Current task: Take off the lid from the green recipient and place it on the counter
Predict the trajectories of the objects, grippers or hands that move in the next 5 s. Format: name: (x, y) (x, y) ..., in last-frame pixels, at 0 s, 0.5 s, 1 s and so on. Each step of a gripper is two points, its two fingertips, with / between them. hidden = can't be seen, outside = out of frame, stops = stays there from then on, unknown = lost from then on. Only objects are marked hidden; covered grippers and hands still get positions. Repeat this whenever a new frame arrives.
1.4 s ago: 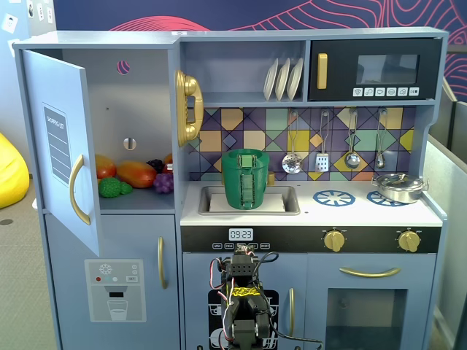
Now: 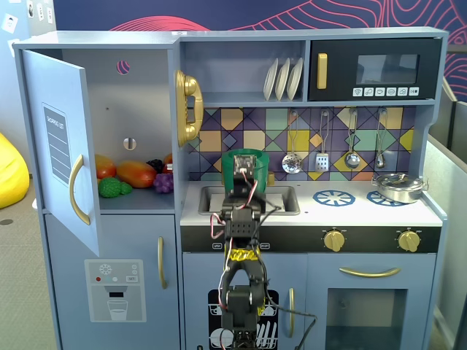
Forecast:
green round lid: (245, 158) (245, 158) (245, 158) (245, 158) (245, 158) (243, 143) (279, 164) (315, 186) (336, 200) stops
black robot gripper: (239, 182)/(250, 182) (240, 173)/(253, 173) (240, 164)/(256, 164) (241, 160)/(258, 160) (239, 161)/(252, 161) (236, 147)/(250, 147) (272, 165)/(284, 167) (307, 184)/(318, 187) (327, 196)/(338, 200) (306, 206)/(319, 210) (256, 227)/(275, 231)

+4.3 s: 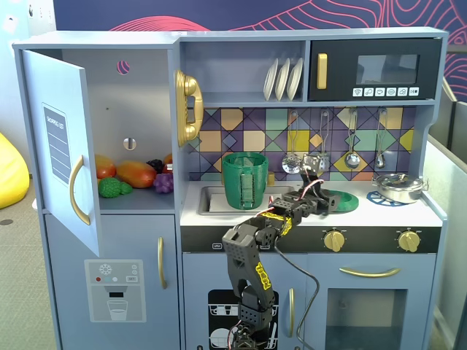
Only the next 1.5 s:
black robot gripper: (325, 197)/(337, 202) (276, 219)/(292, 222) (244, 243)/(260, 245) (242, 253)/(251, 253)

